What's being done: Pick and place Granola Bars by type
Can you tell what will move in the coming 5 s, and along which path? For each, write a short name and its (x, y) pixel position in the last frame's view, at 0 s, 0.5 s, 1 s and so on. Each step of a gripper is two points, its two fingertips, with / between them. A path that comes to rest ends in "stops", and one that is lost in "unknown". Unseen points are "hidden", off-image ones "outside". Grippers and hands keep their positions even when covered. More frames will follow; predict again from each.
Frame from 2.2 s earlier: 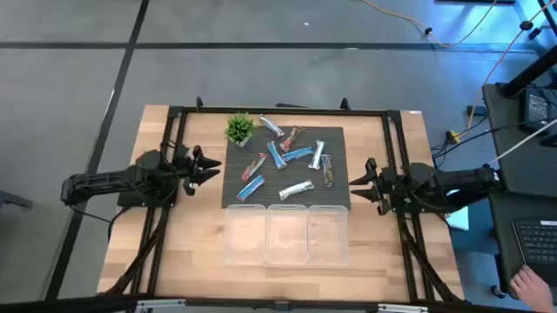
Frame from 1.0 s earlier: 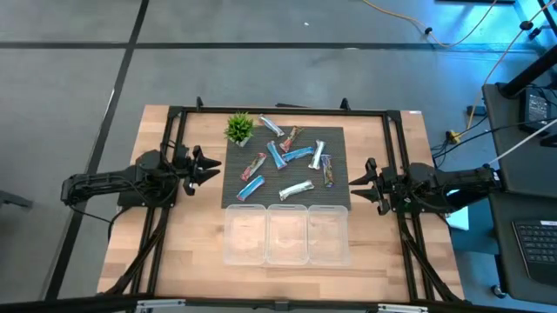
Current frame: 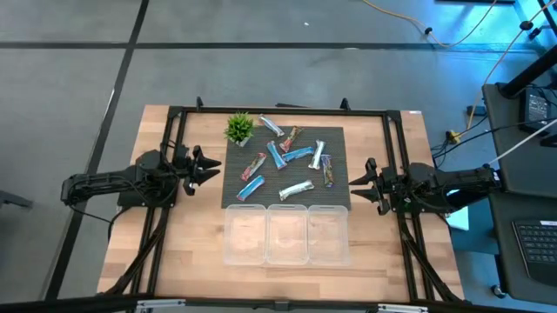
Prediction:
robot's right gripper: (351, 191)/(349, 184) (351, 191)/(349, 184) (352, 178)/(351, 172) (352, 167)/(354, 156) (366, 159)/(366, 143) (337, 148)/(350, 144) (319, 167)/(334, 163) (321, 177)/(335, 172) (325, 176)/(333, 173) (327, 175)/(330, 174) (322, 180)/(324, 179)

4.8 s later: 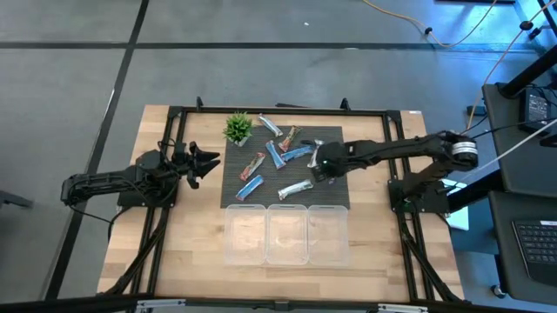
purple granola bar: (327, 169) (314, 194) (307, 220) (320, 223) hidden hidden (319, 236) stops
robot's left gripper: (220, 155)/(220, 161) (219, 153)/(220, 159) (219, 152)/(220, 158) (219, 153)/(220, 158) (219, 153)/(220, 158) (219, 153)/(220, 158) (220, 153)/(220, 159) (219, 154)/(217, 164) (227, 153)/(228, 165) (249, 162)/(254, 175) (250, 180)/(261, 189)
robot's right gripper: (326, 172)/(329, 171) (312, 201)/(314, 200) (307, 228)/(309, 227) (323, 230)/(327, 228) (324, 237)/(327, 235) (321, 238)/(326, 236) (328, 231)/(336, 225) (339, 171)/(348, 164) (357, 145)/(367, 140) (346, 145)/(353, 137) (348, 141)/(354, 133)

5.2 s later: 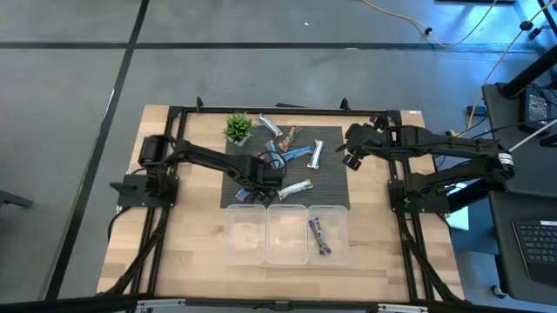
blue granola bar: (250, 188) (250, 188) (250, 188) (250, 188) (250, 185) (253, 195) (254, 223) (252, 233) stops
robot's left gripper: (250, 183)/(261, 191) (251, 177)/(261, 184) (252, 181)/(261, 187) (255, 183)/(260, 187) (256, 180)/(258, 182) (263, 184)/(266, 186) (261, 217)/(264, 218) (257, 226)/(260, 227) (258, 224)/(261, 225) (257, 221)/(264, 224) (261, 204)/(268, 208)
robot's right gripper: (348, 142)/(353, 133) (347, 144)/(352, 135) (346, 146)/(351, 137) (346, 146)/(351, 137) (346, 146)/(351, 137) (341, 144)/(347, 136) (330, 140)/(336, 131) (314, 154)/(317, 145) (307, 168)/(308, 158) (303, 183)/(301, 173) (298, 191)/(296, 183)

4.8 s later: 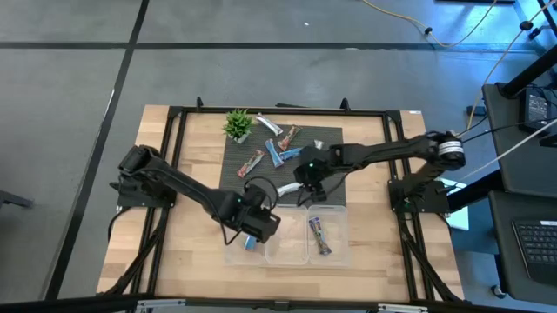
green and silver granola bar: (292, 188) (292, 185) (294, 181) (292, 179) (295, 199) (294, 219) (288, 229) (287, 233) stops
robot's left gripper: (261, 207)/(268, 211) (261, 202)/(269, 207) (262, 202)/(268, 206) (258, 200)/(265, 205) (238, 194)/(246, 197) (239, 188)/(247, 192) (244, 185)/(251, 189) (245, 183)/(253, 188) (246, 179)/(254, 184) (258, 166)/(270, 175) (252, 154)/(264, 160)
robot's right gripper: (299, 188)/(297, 179) (298, 189)/(296, 181) (298, 186)/(297, 181) (296, 177)/(295, 173) (299, 200)/(298, 197) (297, 219)/(295, 216) (290, 231)/(288, 227) (291, 233)/(289, 229) (294, 233)/(291, 225) (318, 205)/(315, 195) (340, 180)/(340, 169)

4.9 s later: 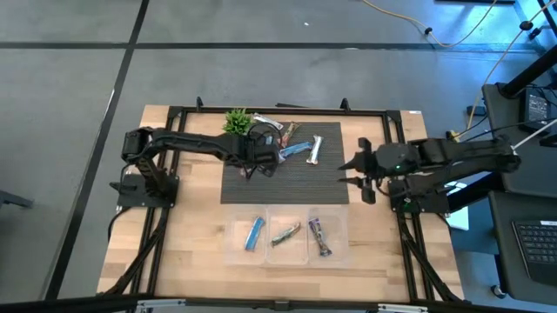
red granola bar: (252, 162) (252, 162) (252, 162) (252, 163) (254, 164) (258, 180) (253, 215) (246, 229) stops
robot's left gripper: (251, 154)/(264, 161) (249, 154)/(260, 159) (249, 160)/(259, 165) (251, 162)/(256, 165) (258, 162)/(261, 164) (266, 185)/(268, 186) (254, 215)/(257, 216) (251, 226)/(254, 227) (250, 229)/(254, 230) (252, 227)/(258, 229) (244, 173)/(250, 176)
robot's right gripper: (339, 181)/(339, 170) (338, 176)/(339, 166) (338, 175)/(338, 164) (338, 175)/(339, 165) (336, 171)/(337, 161) (332, 158)/(335, 149) (322, 153)/(326, 145) (321, 153)/(325, 145) (321, 153)/(325, 145) (320, 154)/(324, 146) (318, 143)/(328, 135)

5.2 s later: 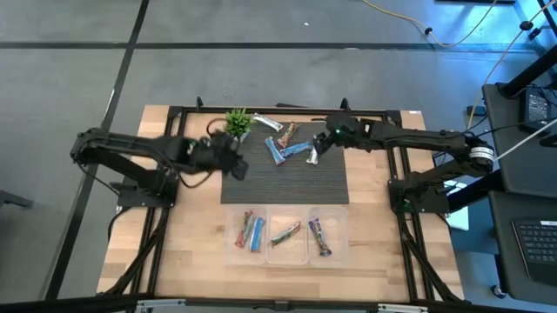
silver-white granola bar: (315, 150) (315, 150) (314, 150) (311, 149) (309, 148) (300, 179) (290, 219) (287, 232) stops
robot's left gripper: (237, 151)/(243, 155) (229, 126)/(234, 131) (232, 114)/(237, 119) (235, 116)/(240, 121) (238, 118)/(242, 124) (241, 122)/(245, 128) (241, 123)/(245, 128) (243, 127)/(247, 132) (243, 127)/(248, 133) (246, 128)/(250, 135) (267, 142)/(266, 150)
robot's right gripper: (317, 136)/(328, 130) (310, 147)/(323, 143) (308, 152)/(319, 151) (312, 152)/(315, 151) (305, 147)/(308, 146) (287, 183)/(289, 181) (287, 228)/(289, 225) (287, 234)/(290, 231) (287, 234)/(293, 229) (305, 184)/(311, 176) (310, 160)/(317, 153)

